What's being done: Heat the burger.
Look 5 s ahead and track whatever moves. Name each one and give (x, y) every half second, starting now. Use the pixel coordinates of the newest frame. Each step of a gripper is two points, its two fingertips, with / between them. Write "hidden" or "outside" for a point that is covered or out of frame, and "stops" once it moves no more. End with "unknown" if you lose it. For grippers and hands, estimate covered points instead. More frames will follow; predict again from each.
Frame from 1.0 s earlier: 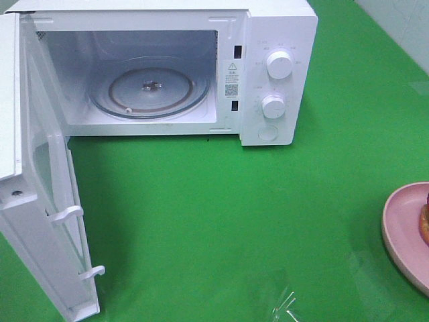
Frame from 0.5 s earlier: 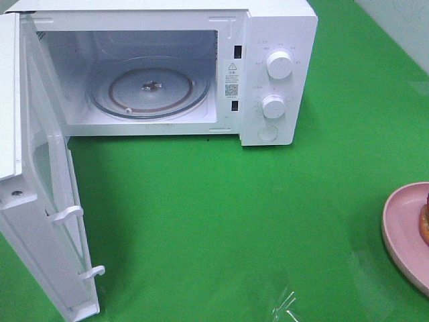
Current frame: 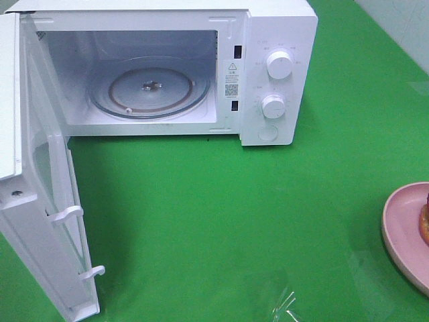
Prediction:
white microwave door: (40, 157) (40, 157) (40, 157) (40, 157) (40, 157) (58, 150) (87, 139) (118, 116) (134, 97) (136, 91) (136, 89)
black robot gripper: outside outside outside outside outside outside (72, 127)/(66, 158) (106, 117)/(105, 146) (144, 99)/(150, 122) (173, 80)/(185, 98) (197, 70)/(212, 88)

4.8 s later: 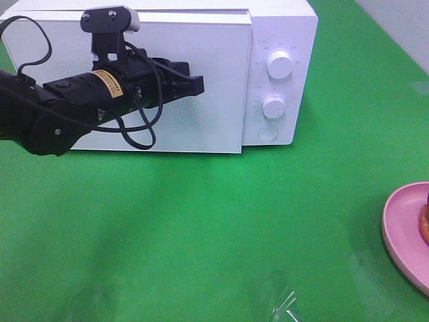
black robot gripper: (188, 69)/(203, 85) (210, 70)/(226, 93) (206, 80)/(225, 98) (211, 141)/(216, 160) (200, 190)/(186, 225) (90, 184)/(82, 197) outside outside outside outside outside

